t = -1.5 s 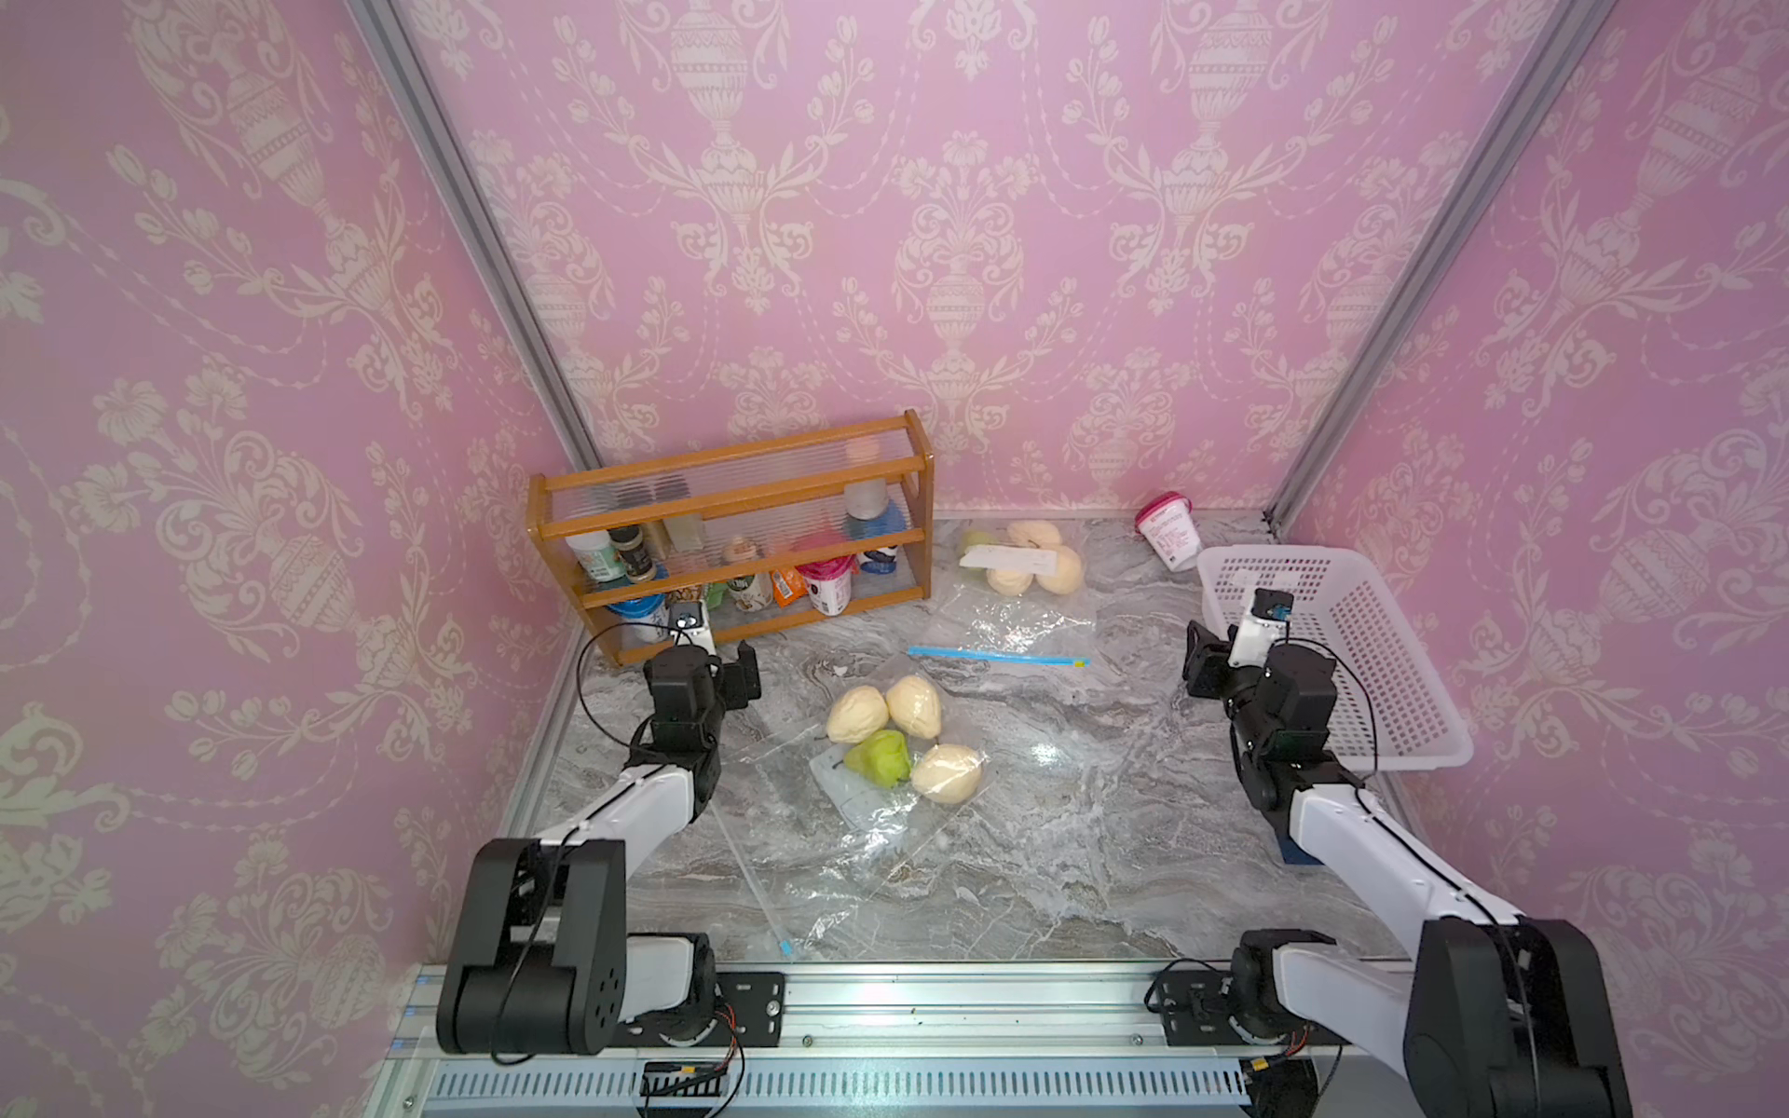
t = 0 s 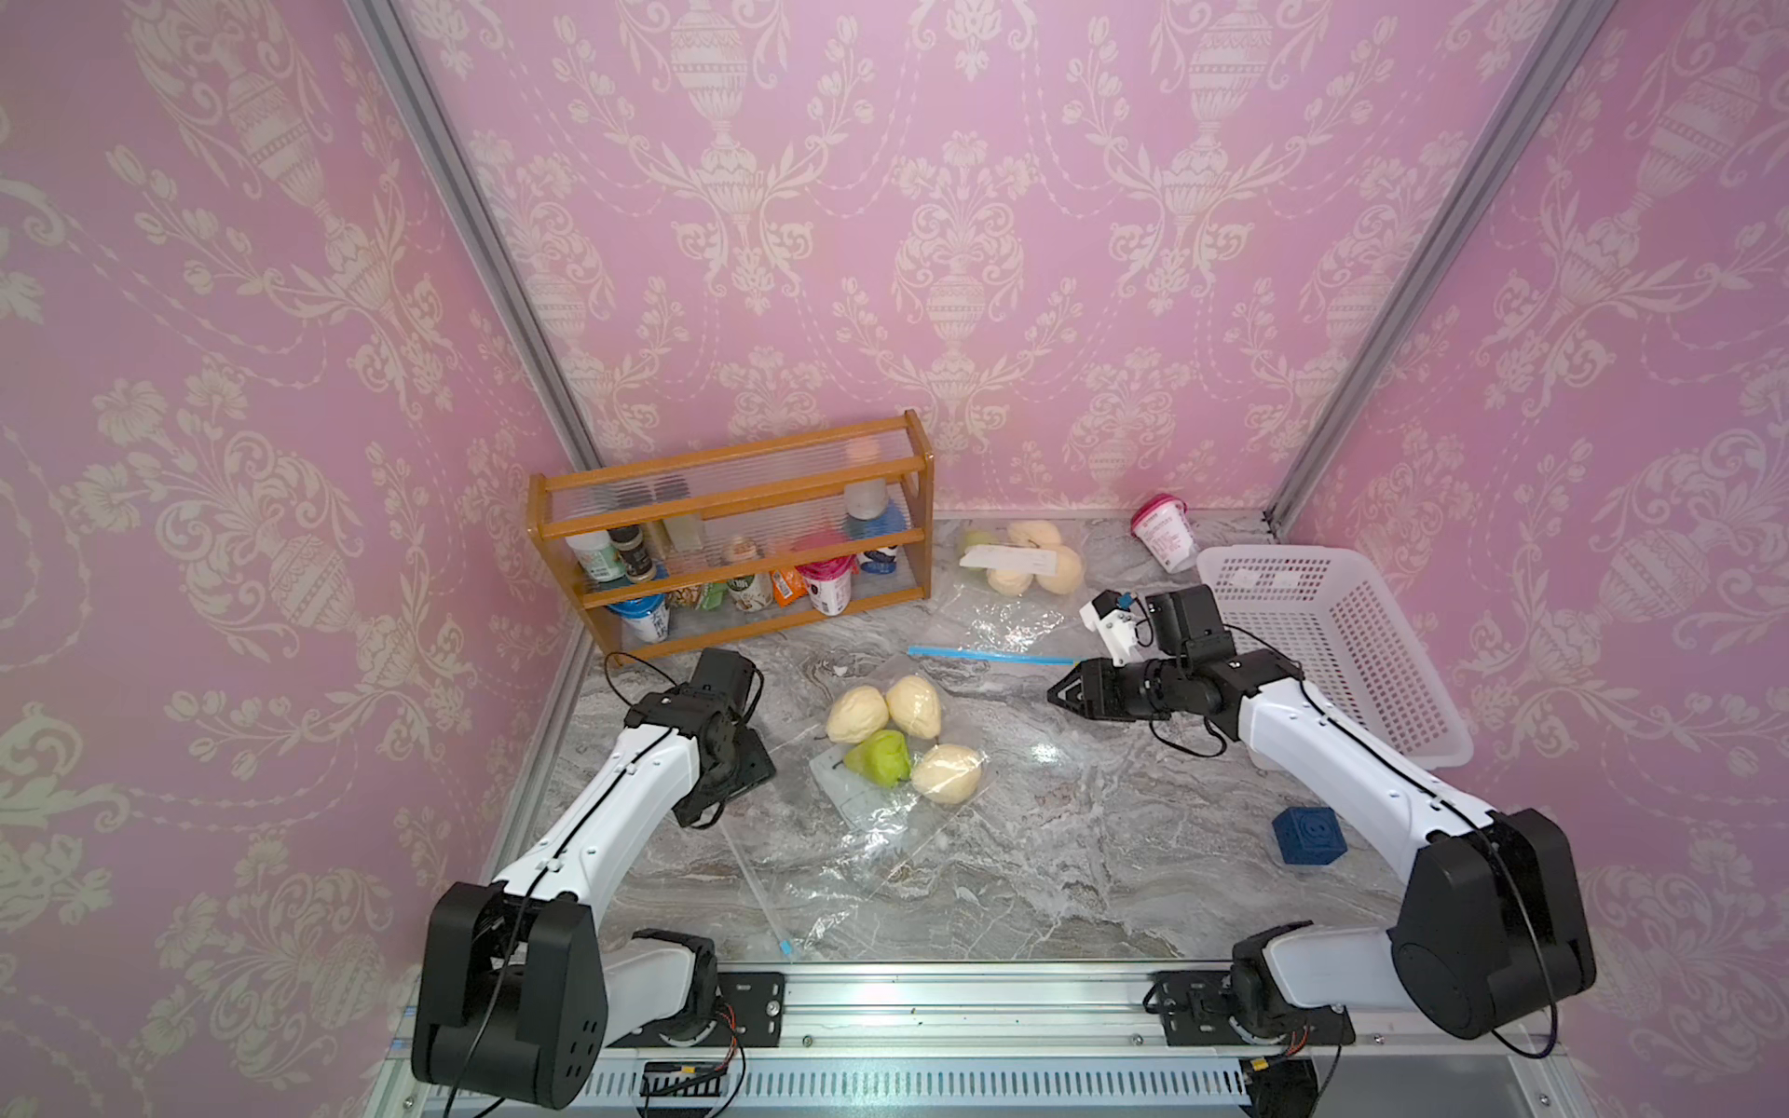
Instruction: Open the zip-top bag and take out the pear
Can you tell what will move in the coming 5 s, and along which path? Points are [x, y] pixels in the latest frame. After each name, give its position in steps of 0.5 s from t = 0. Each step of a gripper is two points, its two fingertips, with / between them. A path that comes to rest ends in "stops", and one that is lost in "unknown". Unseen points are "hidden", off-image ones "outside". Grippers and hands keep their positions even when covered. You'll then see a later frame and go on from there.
clear zip-top bag of pears: [872, 808] [872, 808] [872, 808] [870, 790] [872, 717] [874, 619] [891, 627] [906, 661] stops
green pear: [881, 757] [881, 757] [881, 757] [882, 752] [888, 727] [871, 649] [896, 653] [922, 688] stops
robot's left gripper: [701, 806]/[754, 777] [705, 843]/[730, 828] [717, 832]/[732, 822] [733, 811]/[734, 811] [769, 631]/[770, 631] [869, 511]/[870, 512] [918, 567]/[919, 569] [930, 615]/[930, 616] [929, 615]/[929, 617] [910, 567]/[924, 626] [780, 588]/[842, 583]
robot's right gripper: [1049, 695]/[1065, 697] [1040, 693]/[1053, 694] [1004, 722]/[1014, 723] [998, 726]/[1008, 725] [987, 677]/[996, 673] [980, 616]/[993, 598] [987, 599]/[1004, 575] [1001, 651]/[1017, 617] [981, 626]/[992, 593] [973, 610]/[973, 609] [988, 574]/[988, 573]

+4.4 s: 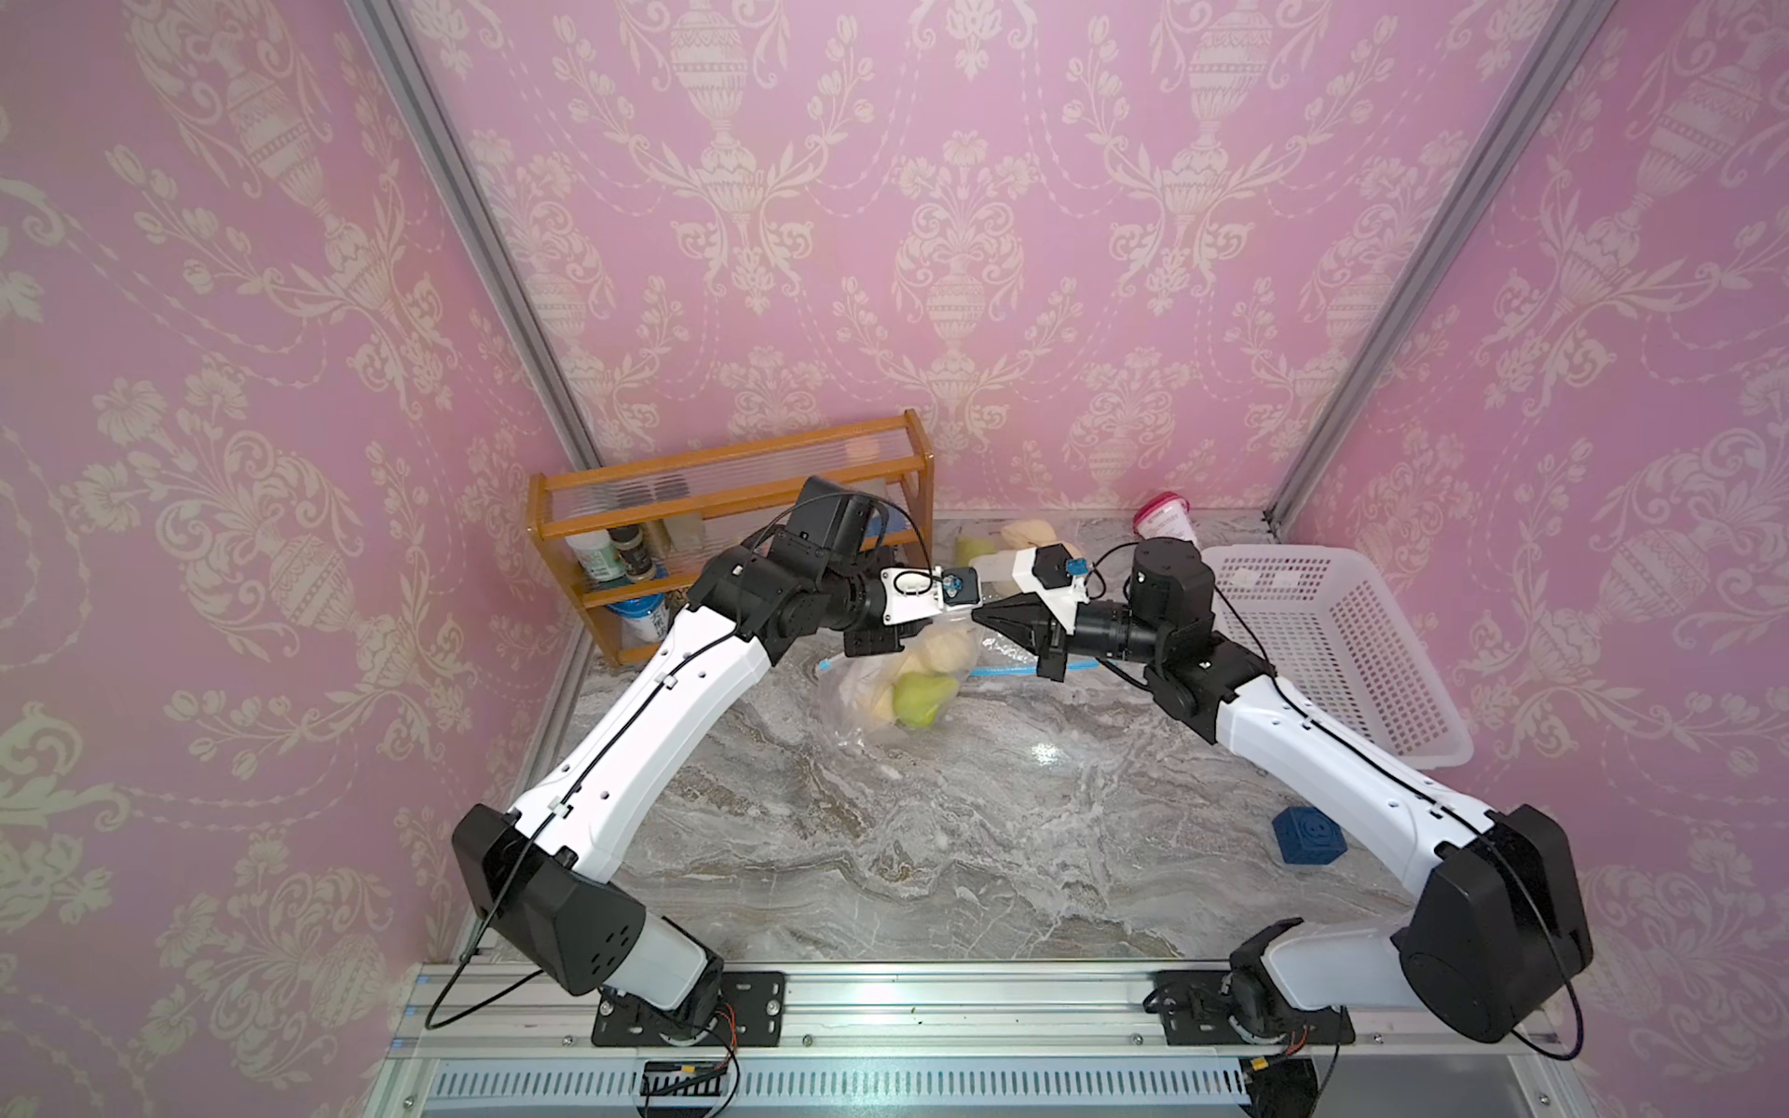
clear zip-top bag of pears: [908, 665] [916, 659] [922, 654] [922, 654] [923, 653] [924, 652] [913, 653] [899, 669] [886, 693] [878, 707] [878, 707]
green pear: [922, 696] [922, 695] [922, 693] [922, 693] [922, 693] [915, 695] [881, 710] [874, 734] [873, 752] stops
robot's left gripper: [925, 597]/[927, 622] [791, 553]/[859, 569] [794, 666]/[830, 638] [823, 670]/[845, 647] [843, 660]/[849, 651] [837, 630]/[837, 630] [839, 566]/[839, 566] [845, 613]/[845, 614] [846, 632]/[847, 633] stops
robot's right gripper: [972, 614]/[973, 613] [986, 579]/[986, 579] [990, 574]/[991, 573] [991, 575]/[991, 574] [990, 575]/[991, 574] [1009, 573]/[1009, 573] [1015, 597]/[1026, 581] [934, 596]/[939, 579] [875, 624]/[874, 603] [857, 640]/[856, 615] [856, 634]/[855, 610]

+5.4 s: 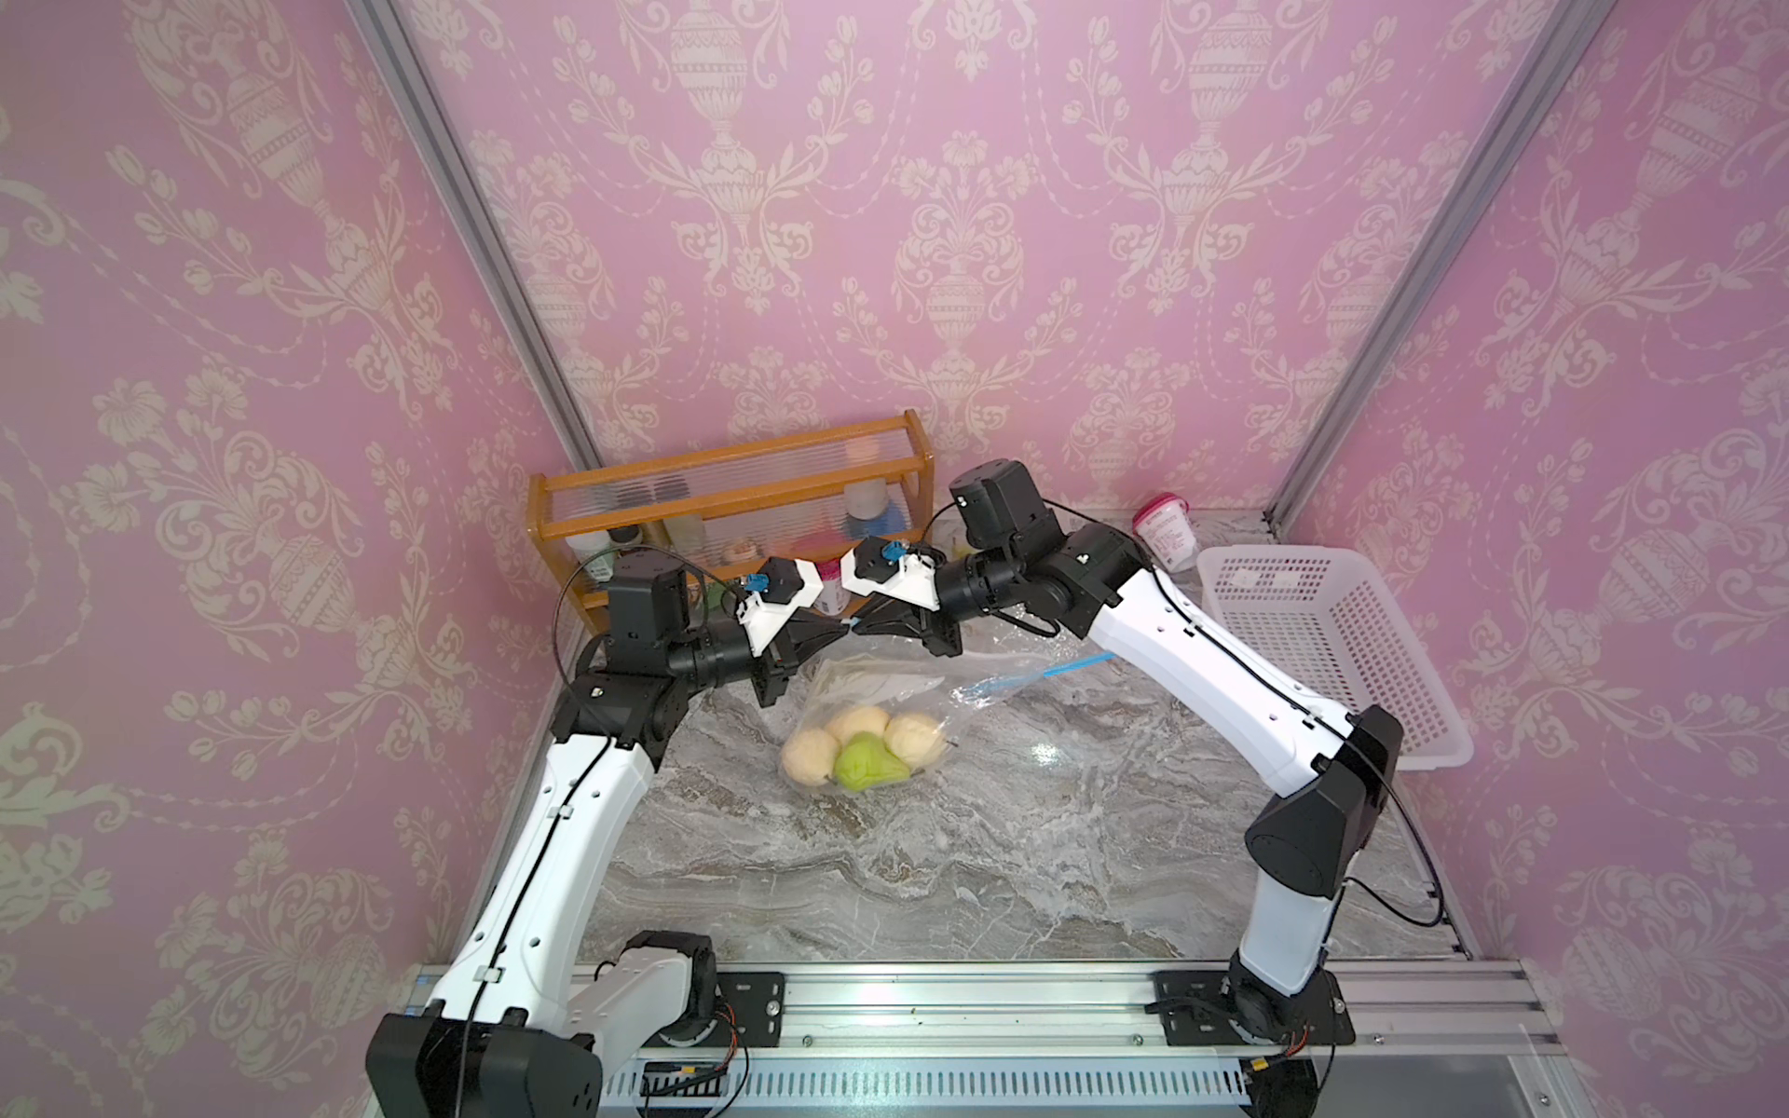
clear zip-top bag of pears: [878, 707] [878, 691] [885, 676] [880, 657] [869, 662] [865, 675] [862, 678] stops
green pear: [869, 763] [864, 751] [862, 737] [840, 716] [817, 711] [816, 722] [827, 726] [832, 729] stops
robot's left gripper: [846, 627]/[847, 628] [831, 600]/[831, 600] [811, 576]/[811, 576] [797, 562]/[797, 563] [820, 575]/[820, 576] [839, 605]/[839, 606] [840, 610]/[840, 611] [840, 615]/[841, 615] [840, 617]/[841, 618] [843, 619]/[843, 619] [872, 653]/[872, 653]
robot's right gripper: [856, 627]/[856, 623] [895, 621]/[896, 616] [986, 636]/[987, 631] [1025, 657]/[1029, 648] [1000, 610]/[1010, 593] [951, 623]/[951, 623] [933, 641]/[933, 640] [941, 623]/[941, 623] [937, 612]/[938, 612] [928, 625]/[929, 625] [902, 660]/[910, 641]

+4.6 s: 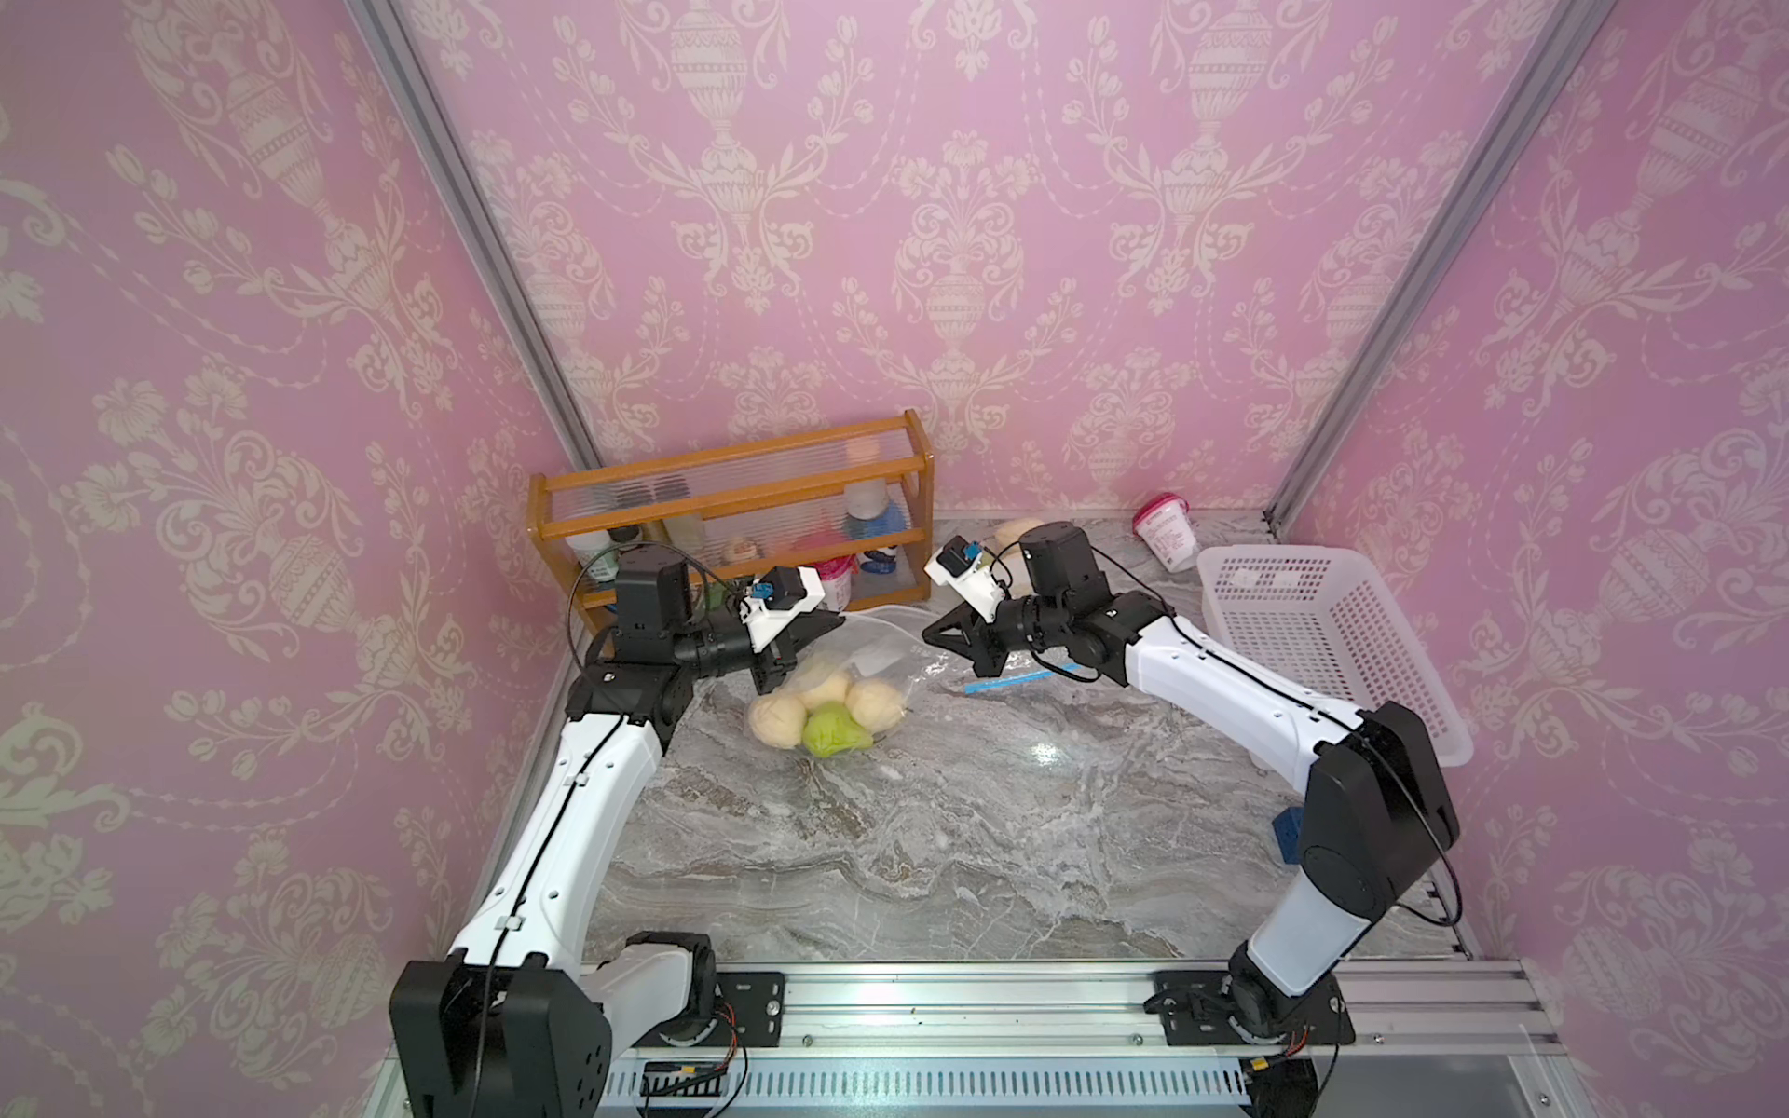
clear zip-top bag of pears: [858, 682] [858, 695] [858, 707] [860, 712] [862, 714] [864, 716] [886, 728] [911, 737] [928, 740] [928, 738] [901, 727]
green pear: [833, 732] [842, 739] [851, 745] [853, 746] [853, 746] [853, 746] [863, 753] [877, 756] [889, 754] [889, 752] [865, 746]
robot's left gripper: [843, 619]/[843, 620] [891, 665]/[894, 681] [898, 656]/[912, 710] [889, 636]/[912, 686] [882, 634]/[908, 678] [843, 611]/[884, 642] [794, 615]/[846, 623] [806, 665]/[849, 666] [797, 720]/[839, 717] [805, 753]/[840, 746] [818, 727]/[818, 727]
robot's right gripper: [924, 636]/[924, 636] [900, 652]/[910, 635] [924, 666]/[936, 664] [949, 647]/[966, 667] [957, 624]/[966, 649] [946, 664]/[946, 665] [974, 677]/[974, 677] [1021, 697]/[1022, 697] [1033, 680]/[1033, 680] [1026, 671]/[1026, 671] [1019, 668]/[1019, 668]

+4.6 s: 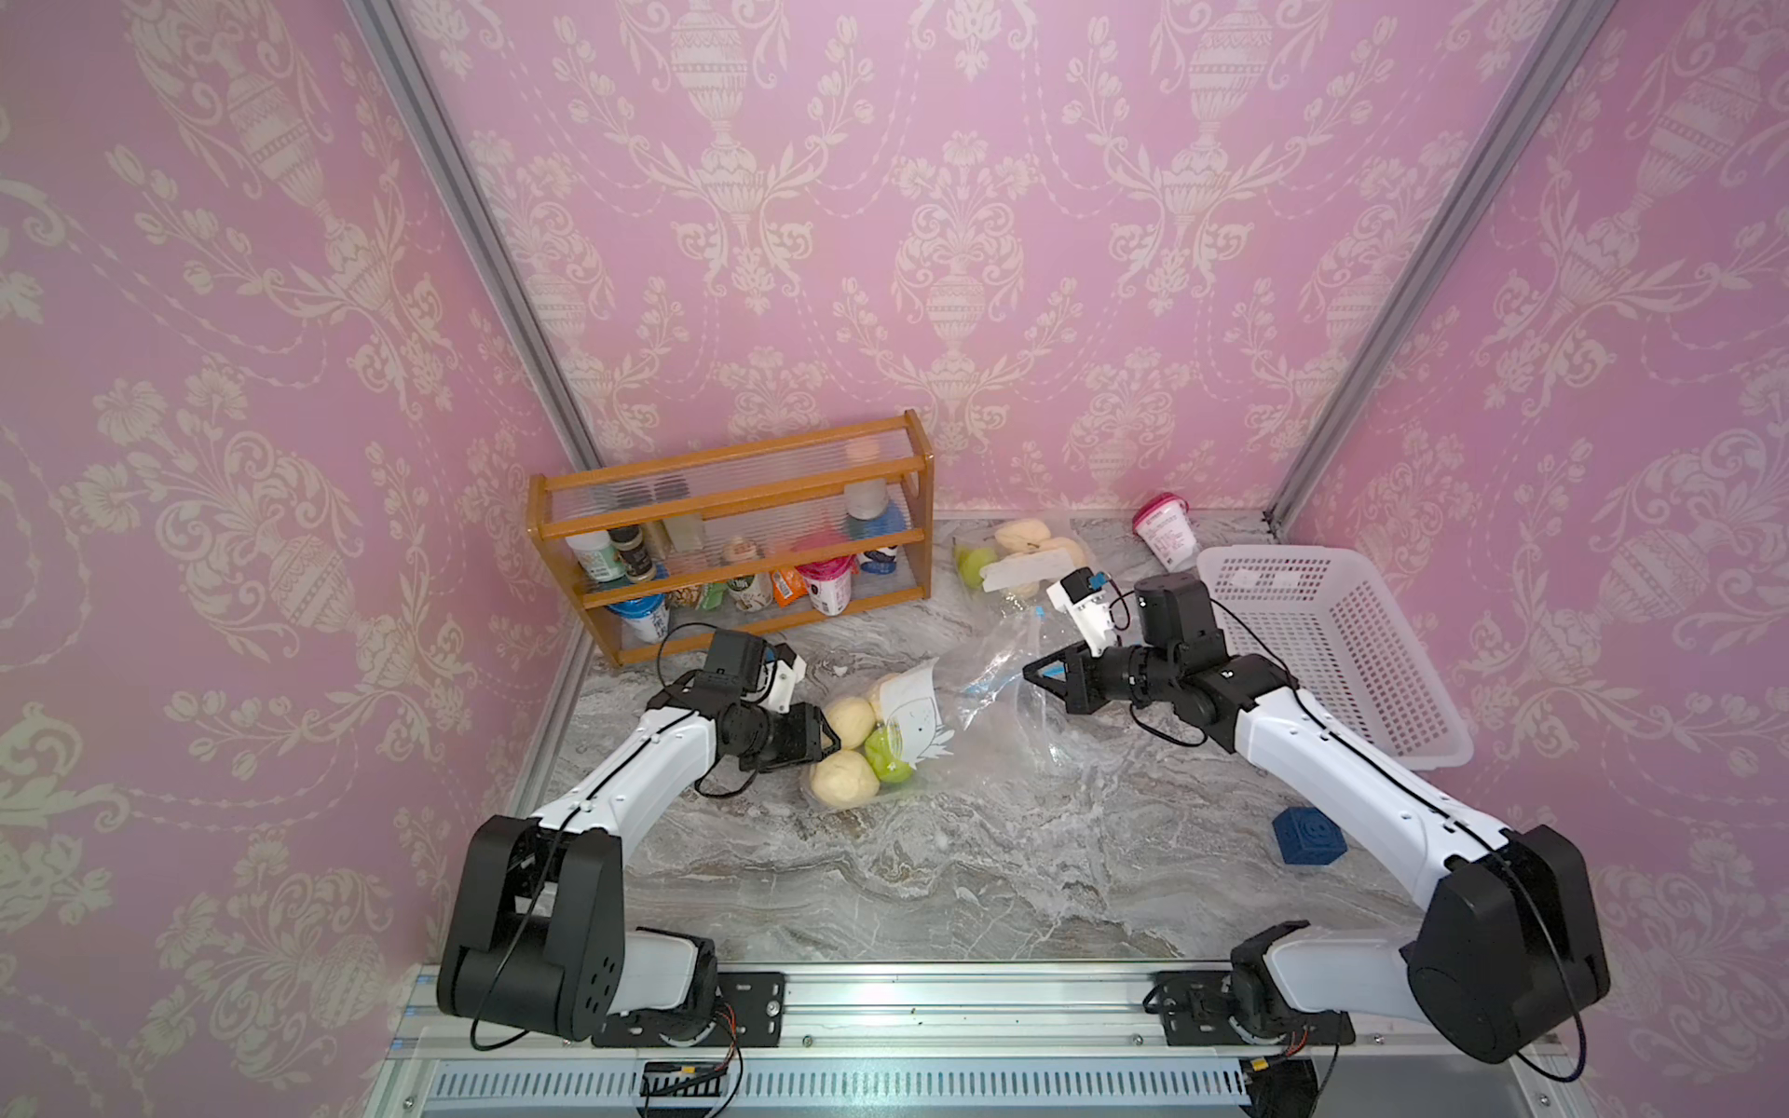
clear zip-top bag of pears: [928, 738] [894, 724] [860, 710] [845, 708] [841, 714] [837, 720] [836, 721] [836, 724] [841, 718] stops
green pear: [889, 752] [859, 745] [828, 738] [819, 737] [824, 740] stops
robot's left gripper: [811, 752]/[839, 746] [812, 703]/[812, 703] [760, 681]/[760, 681] [716, 675]/[741, 672] [758, 600]/[807, 615] [864, 611]/[894, 646] [883, 629]/[897, 677] [898, 647]/[902, 698] [905, 671]/[905, 671] [907, 653]/[907, 654] [908, 649]/[908, 650]
robot's right gripper: [1025, 671]/[1026, 671] [1013, 668]/[1014, 668] [958, 686]/[958, 686] [927, 660]/[927, 660] [907, 665]/[907, 665] [903, 674]/[903, 674] [904, 676]/[904, 676] [902, 684]/[902, 684] [910, 677]/[911, 676] [960, 653]/[975, 653] [930, 687]/[951, 698]

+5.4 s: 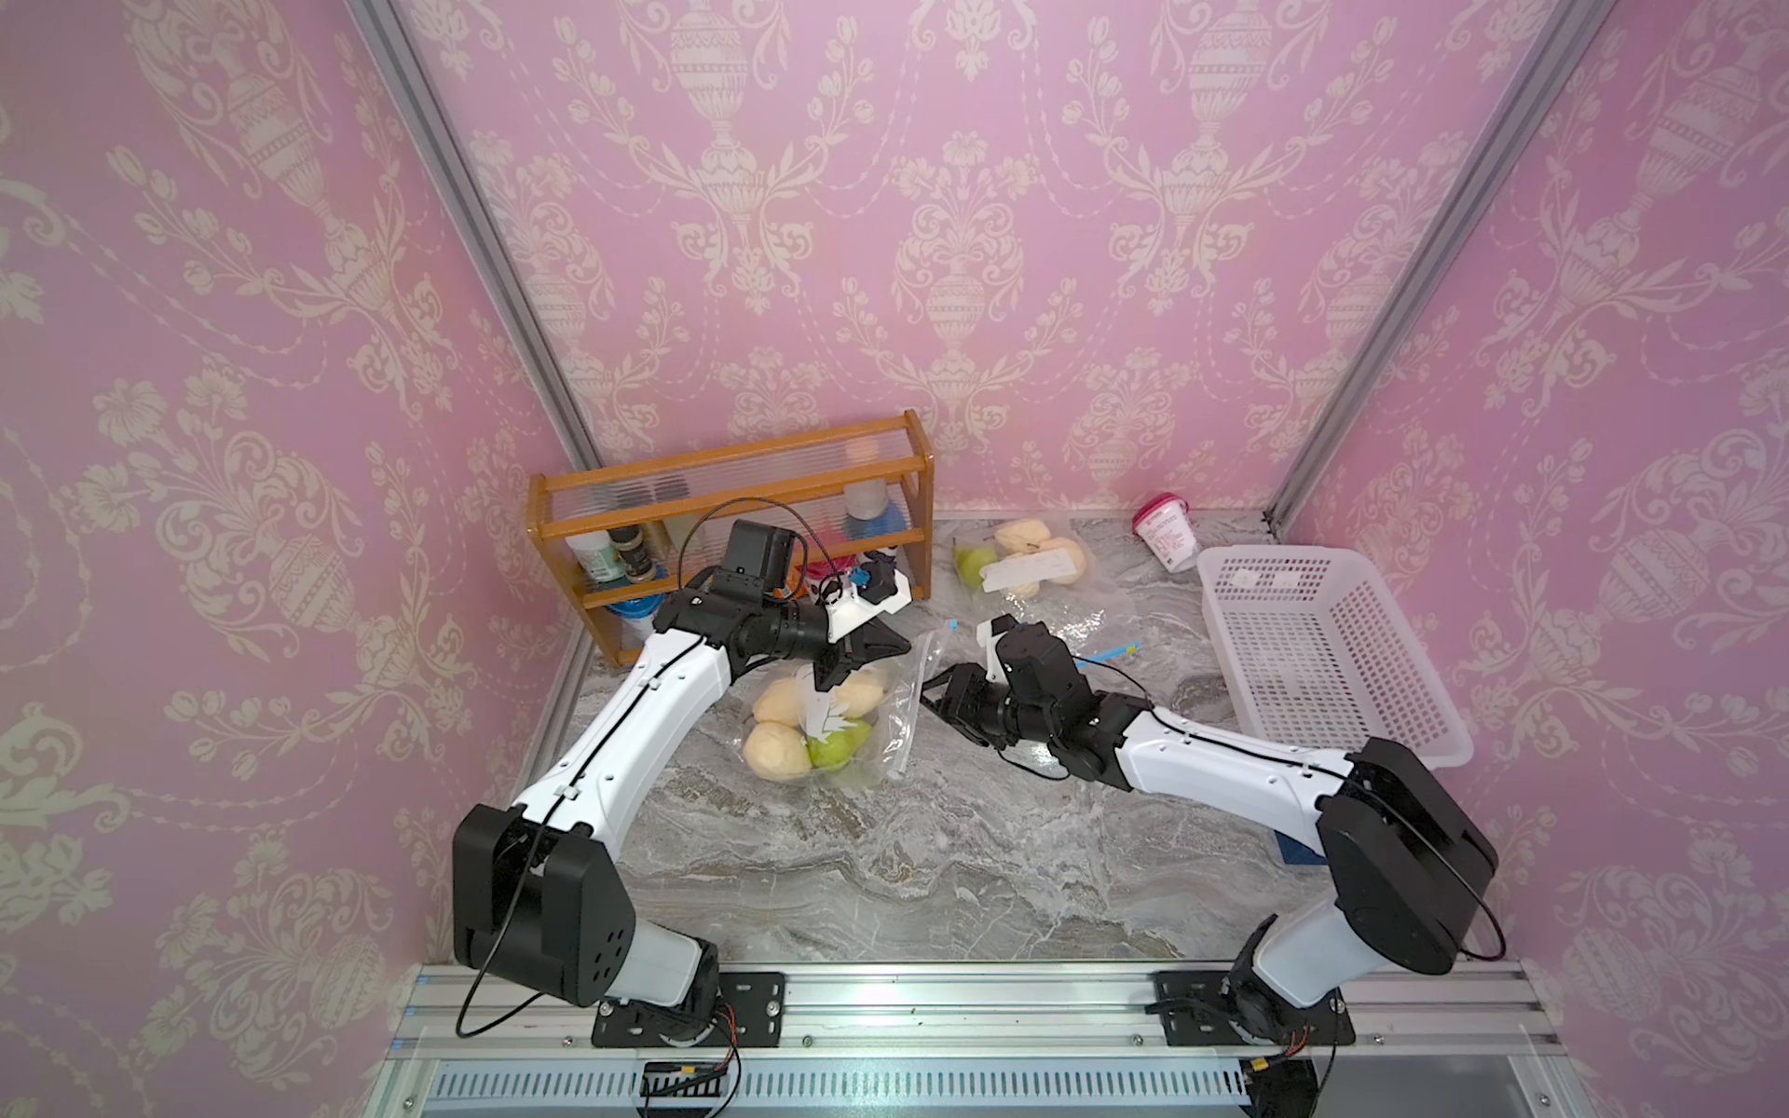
clear zip-top bag of pears: [841, 710] [841, 710] [842, 710] [846, 712] [850, 714] [856, 720] [863, 728] stops
green pear: [836, 743] [836, 743] [836, 743] [838, 739] [840, 740] [843, 742] [845, 744] [847, 746] [875, 749] [878, 747] [893, 753]
robot's left gripper: [908, 648]/[908, 648] [908, 647]/[908, 647] [903, 641]/[903, 642] [902, 642]/[902, 642] [913, 652]/[914, 652] [925, 647]/[928, 660] [840, 629]/[876, 644] [810, 711]/[822, 709] [837, 736]/[843, 735] [829, 705]/[840, 703] [848, 745]/[860, 744]
robot's right gripper: [915, 691]/[933, 705] [912, 688]/[915, 691] [953, 707]/[953, 707] [996, 726]/[996, 726] [984, 697]/[1001, 699] [930, 677]/[949, 684] [941, 704]/[960, 713] [943, 709]/[963, 718] [938, 715]/[966, 728] [942, 726]/[971, 740] [940, 729]/[969, 742]

